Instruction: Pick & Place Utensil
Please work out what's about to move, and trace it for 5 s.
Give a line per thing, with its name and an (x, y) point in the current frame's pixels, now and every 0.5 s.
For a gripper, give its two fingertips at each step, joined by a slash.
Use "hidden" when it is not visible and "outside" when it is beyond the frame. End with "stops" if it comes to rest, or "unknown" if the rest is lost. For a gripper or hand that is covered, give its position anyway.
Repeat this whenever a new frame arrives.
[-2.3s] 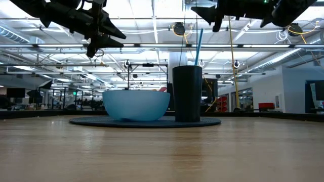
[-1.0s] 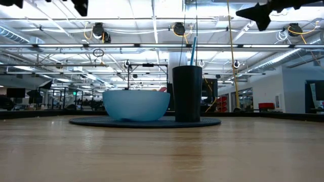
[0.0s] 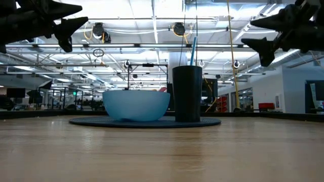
robot's left gripper: (88, 19)/(82, 9) (81, 16)/(73, 6) (66, 1)/outside (70, 39)/(61, 31) (71, 43)/(64, 35) (74, 34)/(67, 28) (76, 44)/(70, 39) (76, 41)/(71, 36) stops
robot's right gripper: (249, 28)/(242, 44) (254, 20)/(244, 37) (256, 11)/(246, 29) (255, 28)/(246, 45) (254, 46)/(247, 62) (259, 46)/(249, 58) (262, 52)/(250, 61) stops

